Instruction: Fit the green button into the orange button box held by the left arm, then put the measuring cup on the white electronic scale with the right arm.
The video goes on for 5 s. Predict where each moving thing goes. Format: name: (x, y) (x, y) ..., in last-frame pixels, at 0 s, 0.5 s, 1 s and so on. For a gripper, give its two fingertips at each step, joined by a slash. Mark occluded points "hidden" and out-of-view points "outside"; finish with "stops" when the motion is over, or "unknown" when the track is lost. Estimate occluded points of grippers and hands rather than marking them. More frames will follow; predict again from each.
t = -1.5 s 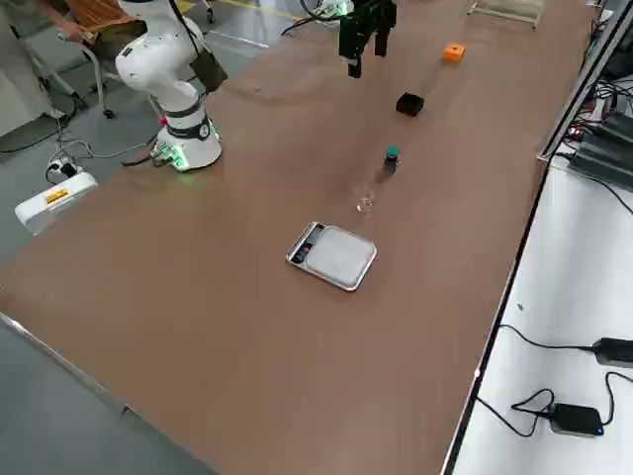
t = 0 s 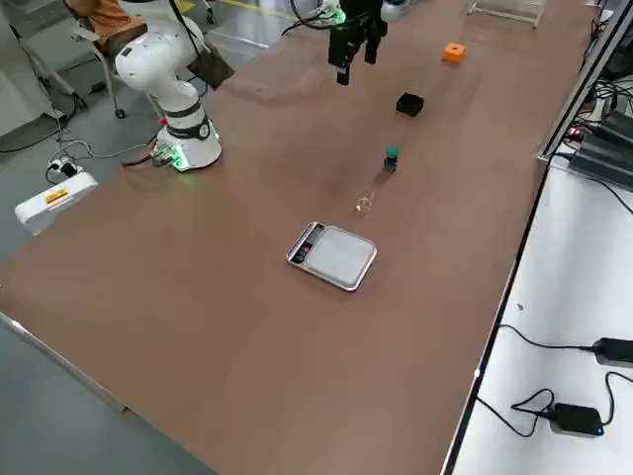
green push button: (392, 159) (392, 159) (392, 159) (392, 159) (392, 159) (392, 159) (392, 159) (392, 159) (392, 159) (393, 153) (395, 146)
left gripper: (342, 84)/(370, 63) (364, 108)/(388, 88) (386, 133)/(407, 113) (390, 142)/(408, 120) (390, 158)/(404, 135) (389, 163)/(402, 141) (389, 165)/(400, 145) (389, 164)/(398, 149) (390, 161)/(395, 153) (392, 155)/(396, 148) (394, 149)/(398, 142)
right gripper: outside outside (471, 28)/(478, 15) (467, 44)/(473, 29) (459, 51)/(466, 36) (457, 53)/(463, 39) (456, 54)/(462, 41) (454, 55)/(460, 43) (453, 56)/(459, 45) (451, 58)/(457, 46) (449, 60)/(456, 47)

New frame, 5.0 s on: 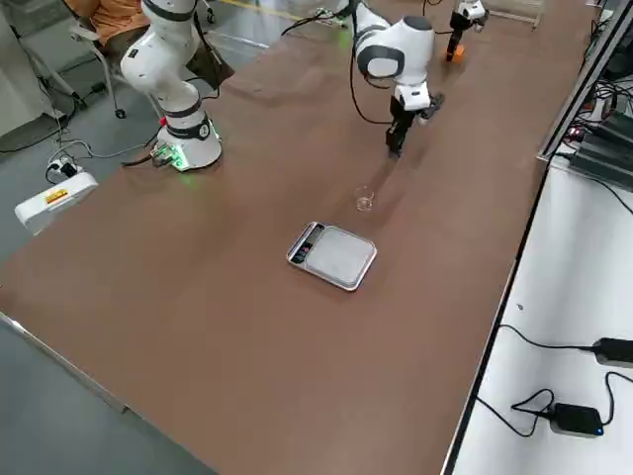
green push button: (395, 146) (403, 116) (411, 86) (411, 86) (410, 92) stops
orange button box: (454, 52) (470, 37) (486, 22) (492, 20) (493, 21) (491, 24) (489, 27) (486, 27) (483, 29) (475, 35) (449, 59)
left gripper: (394, 149)/(398, 142) (402, 118)/(406, 111) (410, 86)/(414, 80) (410, 86)/(414, 80) (410, 92)/(414, 86) (410, 94)/(414, 88) (410, 95)/(414, 89) (410, 94)/(422, 83) (414, 85)/(430, 71) (414, 73)/(433, 58) (388, 70)/(410, 53)
right gripper: (449, 60)/(456, 47) (465, 46)/(472, 33) (481, 31)/(488, 18) (487, 29)/(494, 16) (488, 30)/(495, 17) (486, 33)/(493, 20) (484, 36)/(491, 23) (479, 36)/(488, 23) (475, 37)/(485, 25) (466, 44)/(476, 32) (440, 68)/(449, 56)

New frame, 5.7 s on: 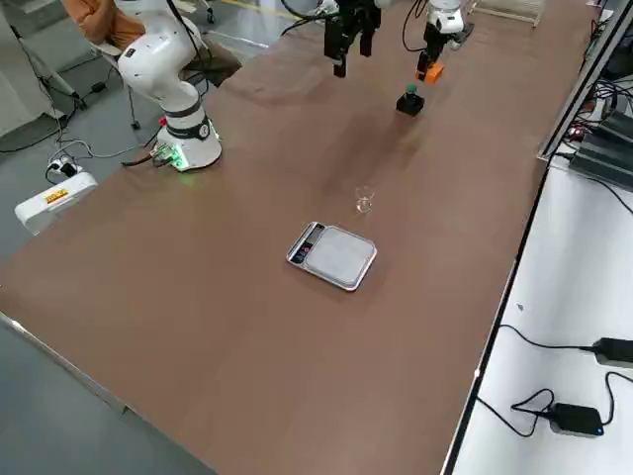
orange button box: (430, 72) (423, 78) (418, 81) (417, 80) hidden hidden (415, 84) (415, 85) stops
left gripper: (339, 77)/(366, 55) (338, 80)/(364, 57) (343, 91)/(368, 68) (361, 119)/(385, 97) (373, 145)/(395, 125) (370, 164)/(389, 147) (366, 183)/(383, 169) (364, 191)/(379, 179) (363, 192)/(376, 183) (362, 192)/(373, 188) (361, 192)/(370, 193)
right gripper: (420, 80)/(430, 68) (414, 86)/(423, 74) (409, 90)/(419, 77) (408, 89)/(418, 77) (407, 89)/(417, 78) (407, 91)/(417, 79) (407, 92)/(417, 80) (406, 93)/(416, 81) stops

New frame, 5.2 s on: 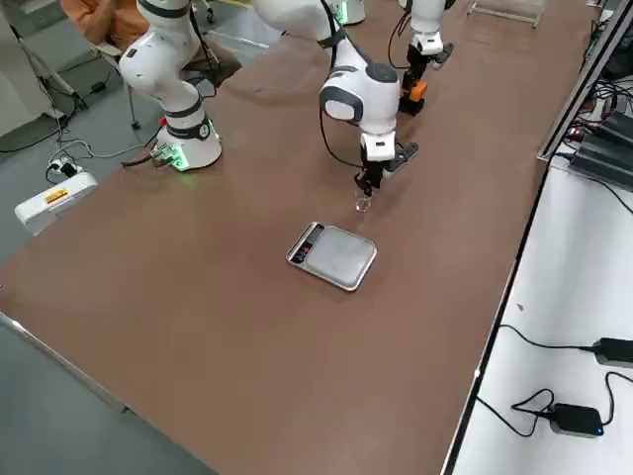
clear measuring cup: (364, 199) (363, 199) (363, 200) (363, 200) (363, 200) (363, 201) (364, 199) (366, 193) (365, 193) (358, 207) (349, 229)
left gripper: (360, 192)/(369, 195) (359, 193)/(368, 196) (358, 194)/(367, 197) (358, 194)/(367, 197) (358, 195)/(367, 198) (359, 194)/(368, 198) (360, 192)/(369, 196) (362, 186)/(371, 190) (361, 185)/(370, 189) (353, 198)/(362, 203) (342, 219)/(352, 224)

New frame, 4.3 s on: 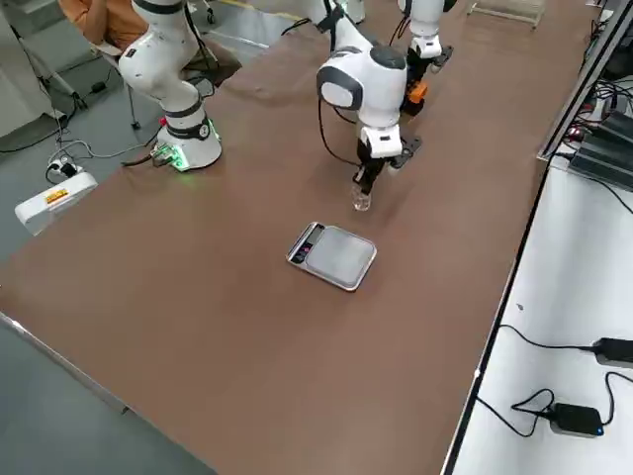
clear measuring cup: (362, 198) (353, 220) (345, 241) (344, 251) stops
left gripper: (357, 189)/(366, 194) (347, 210)/(356, 215) (338, 230)/(348, 235) (337, 240)/(347, 244) (335, 240)/(345, 245) (335, 240)/(344, 246) (338, 236)/(346, 243) (340, 231)/(347, 239) (344, 220)/(351, 224) (352, 181)/(365, 169) (358, 141)/(376, 117)
right gripper: (405, 98)/(415, 86) (405, 98)/(415, 86) (405, 98)/(415, 86) (406, 98)/(415, 86) (407, 98)/(416, 86) (408, 98)/(416, 86) (411, 97)/(418, 85) (414, 95)/(419, 84) (416, 93)/(420, 83) (415, 90)/(418, 81) (414, 87)/(416, 80)

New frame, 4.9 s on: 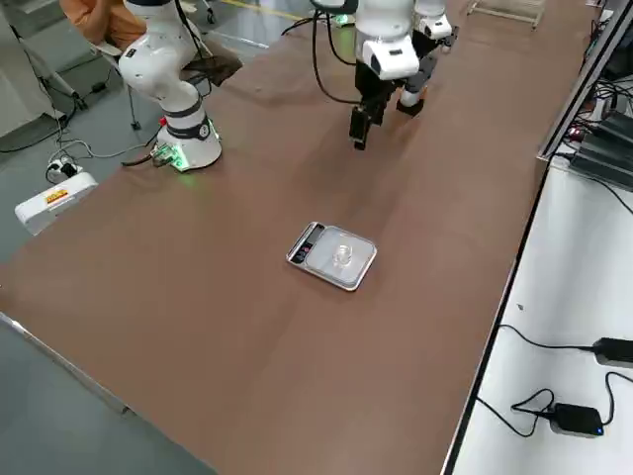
left gripper: (359, 149)/(377, 125) (352, 109)/(372, 85) (347, 76)/(369, 51) (348, 70)/(370, 46) (350, 64)/(372, 40) (348, 62)/(371, 39) (347, 64)/(370, 40) (346, 67)/(369, 43) (344, 70)/(368, 46) stops

